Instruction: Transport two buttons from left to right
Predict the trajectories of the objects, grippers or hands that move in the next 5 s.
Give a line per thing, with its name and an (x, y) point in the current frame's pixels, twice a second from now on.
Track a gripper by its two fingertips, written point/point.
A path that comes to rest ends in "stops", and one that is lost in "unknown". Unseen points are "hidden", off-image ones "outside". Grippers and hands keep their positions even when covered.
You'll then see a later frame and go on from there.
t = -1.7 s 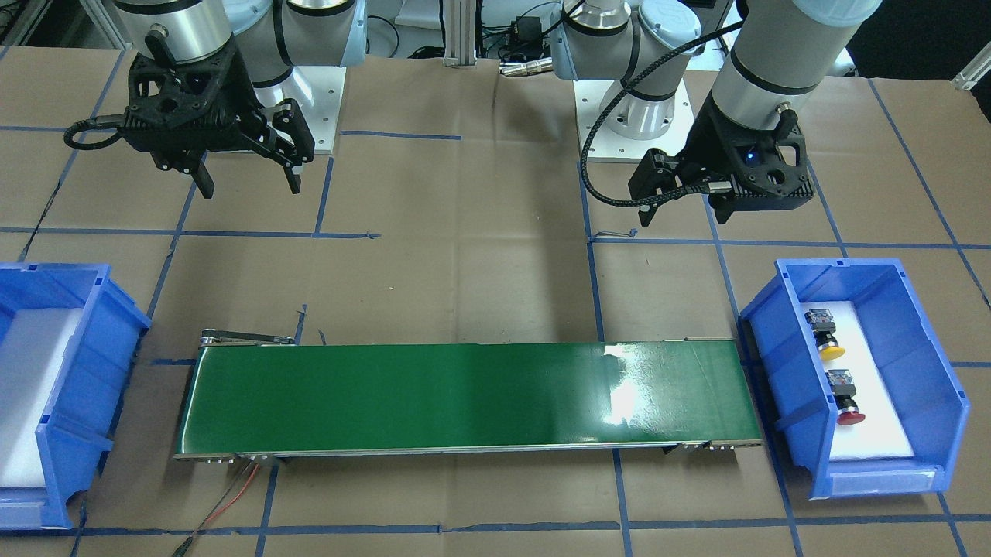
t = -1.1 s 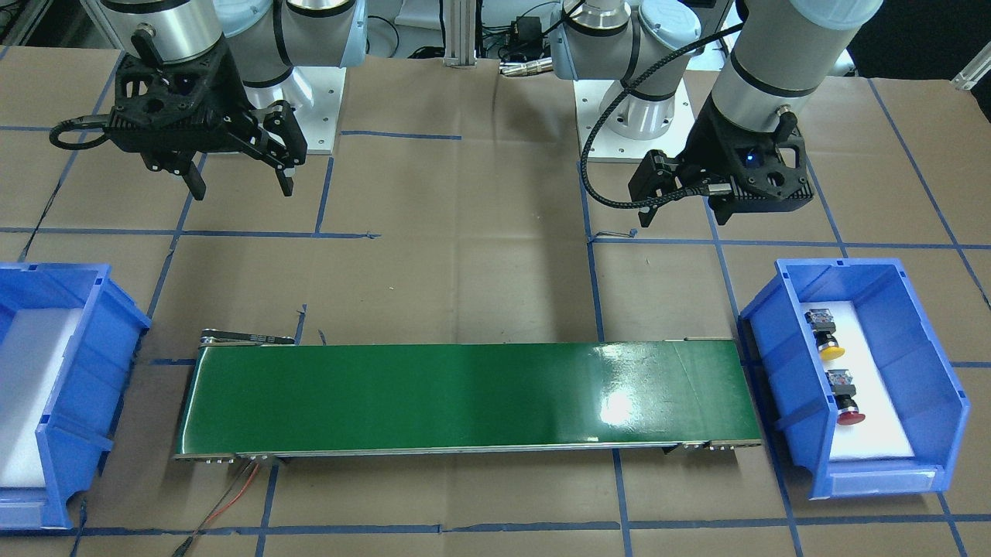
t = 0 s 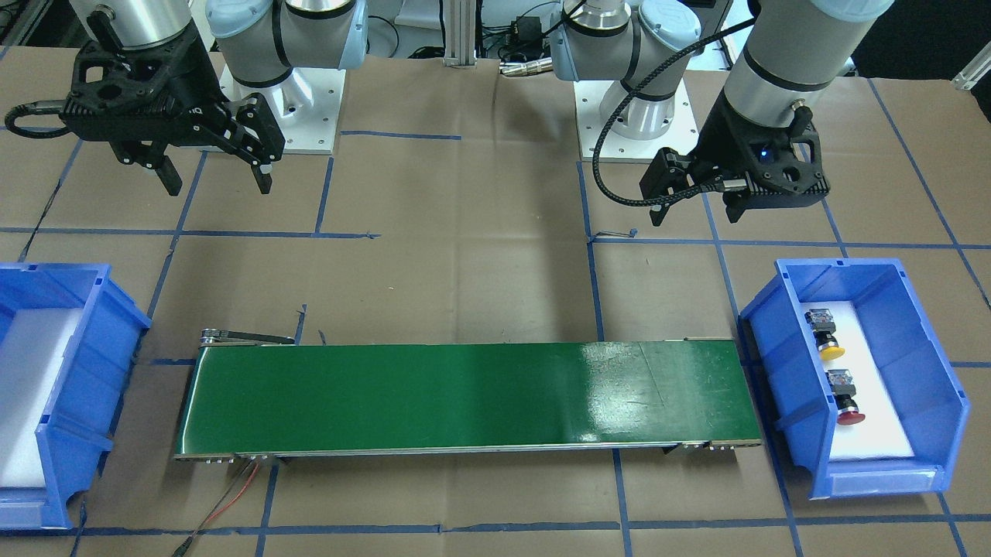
yellow push button: (825, 333) (825, 333) (825, 333) (825, 333) (825, 333) (825, 333) (826, 333) (837, 332) (849, 331) (860, 330) (881, 328)
robot's left gripper: (727, 220)/(658, 223) (814, 224)/(745, 225) (912, 227)/(847, 226) (939, 262)/(878, 262) (917, 304)/(860, 305) (874, 316)/(821, 317) (855, 331)/(804, 331) (846, 336)/(796, 336) (833, 339)/(805, 339) (853, 337)/(830, 338) (892, 325)/(867, 325)
robot's right gripper: (265, 190)/(182, 191) (266, 188)/(183, 190) (272, 185)/(191, 188) (279, 187)/(198, 192) stops

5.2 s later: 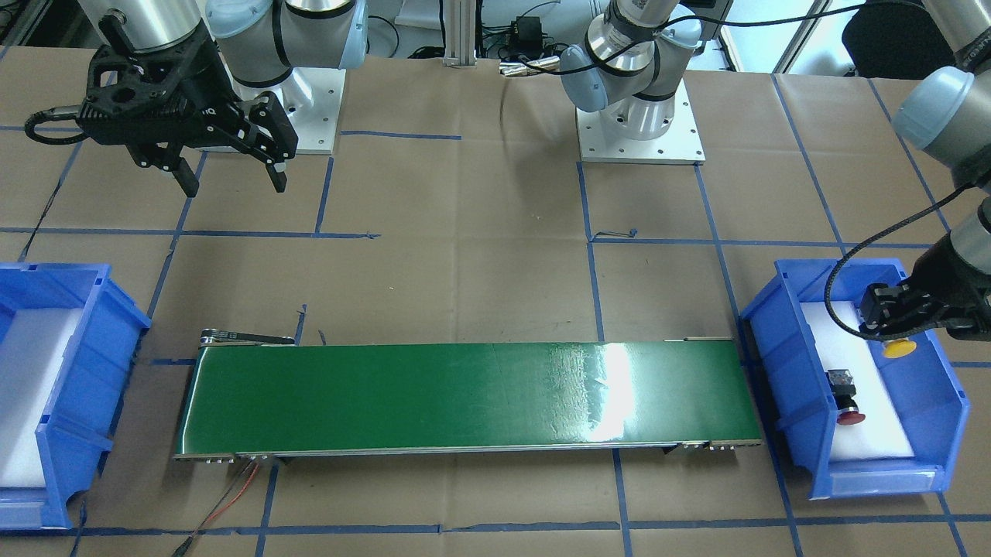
yellow push button: (892, 326) (808, 353) (734, 376) (690, 389) (679, 390) (664, 391) (648, 391) (631, 392) (615, 393) (600, 393) (585, 393)
robot's left gripper: (891, 334)/(864, 333) (827, 364)/(798, 362) (733, 381)/(706, 381) (698, 394)/(673, 393) (716, 397)/(664, 394) (757, 382)/(689, 379) (809, 370)/(737, 366) (911, 366)/(843, 363) (935, 366)/(871, 362) (914, 382)/(854, 380) (884, 391)/(827, 389)
robot's right gripper: (280, 188)/(199, 193) (279, 185)/(198, 190) (277, 196)/(194, 201) (276, 207)/(192, 212) stops

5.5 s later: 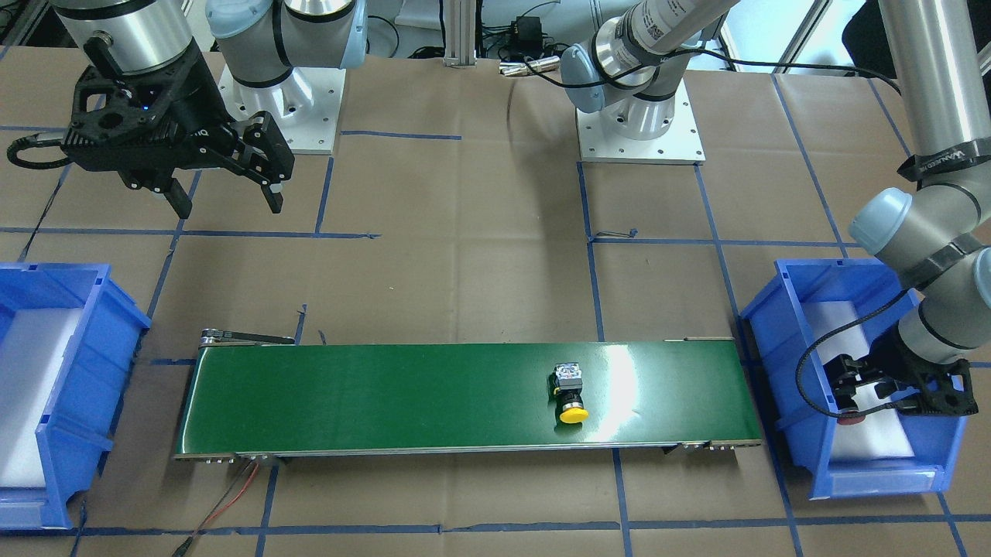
yellow push button: (570, 393) (555, 394) (539, 394) (524, 395) (507, 395) (491, 395) (475, 395) (458, 395) (442, 396) (426, 396) (411, 396)
red push button: (844, 396) (866, 388) (889, 380) (882, 369) (840, 355) (797, 340) (767, 344) (743, 355) (722, 372) (710, 378) (699, 379)
robot's left gripper: (876, 392)/(822, 392) (863, 396)/(822, 395) (871, 395)/(847, 394) (913, 358)/(887, 357) (903, 339)/(874, 337) (805, 340)/(775, 336) (766, 343)/(737, 338) (742, 355)/(715, 350) (724, 374)/(699, 369) (719, 376)/(694, 372) (737, 379)/(688, 370)

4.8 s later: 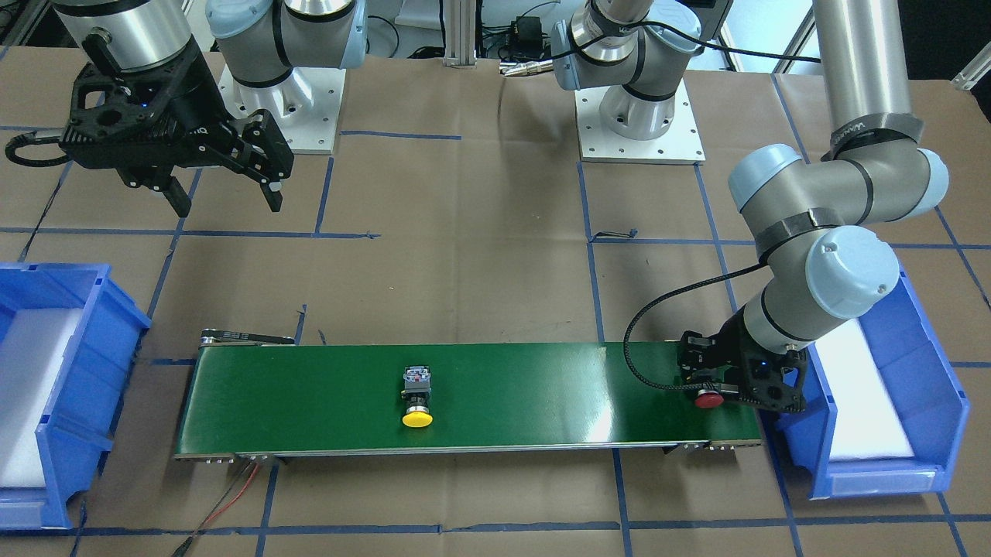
yellow push button: (417, 396) (401, 397) (385, 397) (369, 398) (353, 398) (336, 398) (320, 399) (303, 400) (284, 402) (262, 404) (197, 404)
red push button: (705, 379) (689, 380) (674, 380) (659, 381) (643, 381) (629, 381) (614, 381) (599, 382) (584, 382) (571, 382) (557, 382)
robot's left gripper: (721, 378)/(690, 372) (767, 374)/(703, 363) (763, 303)/(694, 296) (726, 244)/(656, 238) (721, 234)/(652, 228) stops
robot's right gripper: (275, 207)/(192, 212) (275, 207)/(192, 212) (278, 211)/(195, 216) (288, 256)/(210, 260) (282, 318)/(203, 323) (295, 364)/(220, 365) (342, 387)/(272, 391) (347, 396)/(281, 400) (313, 395)/(251, 394) (301, 382)/(261, 381) (248, 387)/(218, 387)

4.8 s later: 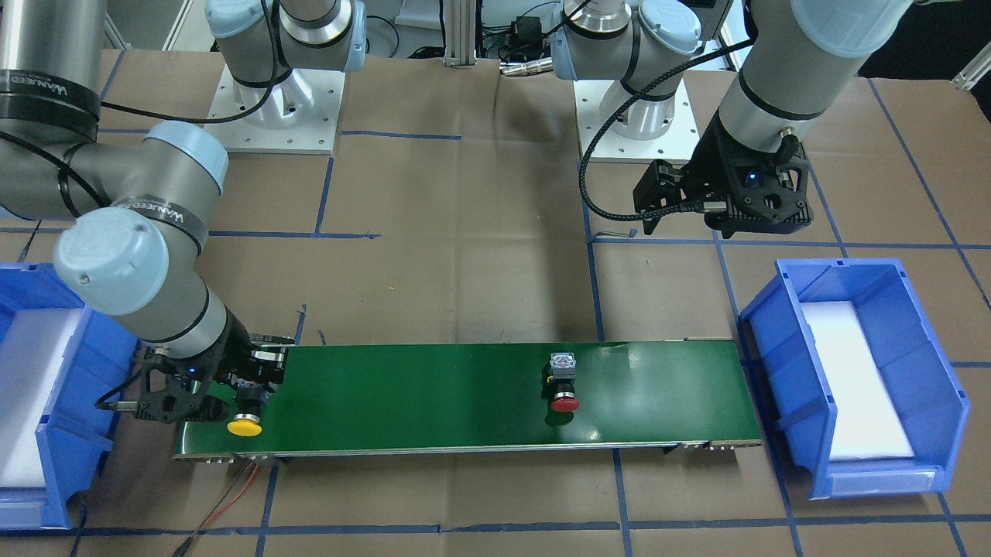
yellow push button: (248, 405) (106, 401) hidden hidden hidden (56, 348) stops
red push button: (562, 382) (547, 382) (534, 382) (521, 383) (507, 383) (493, 384) (479, 384) (464, 384) (450, 385) (437, 385) (425, 385)
robot's right gripper: (273, 385)/(244, 384) (152, 382)/(119, 382) outside (43, 319)/(16, 320) (71, 327)/(46, 328) (79, 334)/(55, 335) (74, 337)/(23, 338) outside (14, 361)/outside (198, 356)/(105, 355) (258, 351)/(171, 351)

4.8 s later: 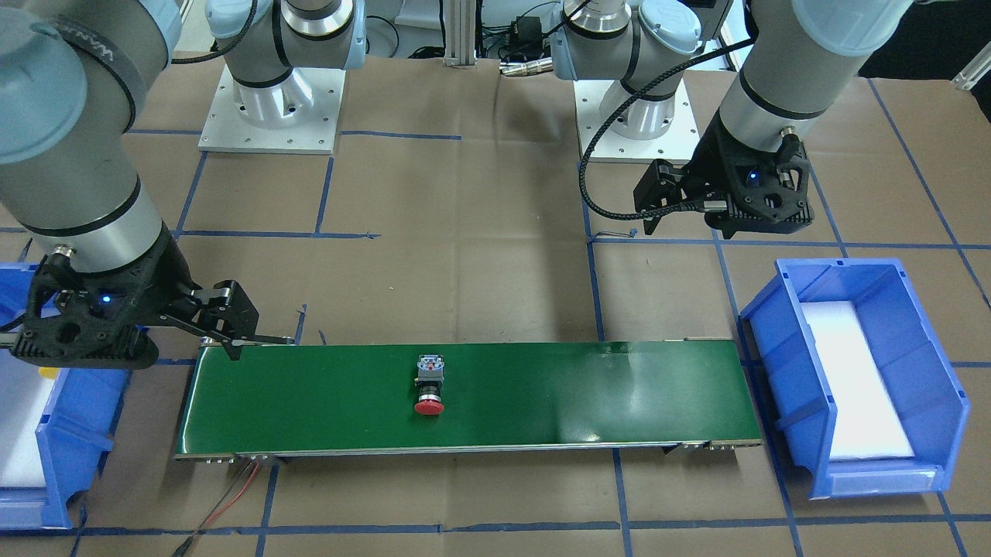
red push button: (429, 385) (417, 385) (404, 385) (392, 385) (379, 386) (366, 386) (352, 387) (336, 387) (321, 387) (306, 388) (279, 382)
robot's right gripper: (237, 351)/(147, 350) (293, 359)/(211, 358) (309, 382)/(232, 378) (317, 389)/(243, 385) (332, 390)/(263, 388) (329, 394)/(261, 392) (329, 392)/(262, 390) (338, 379)/(274, 376) (342, 380)/(280, 377) (338, 394)/(282, 391) (299, 385)/(262, 383)

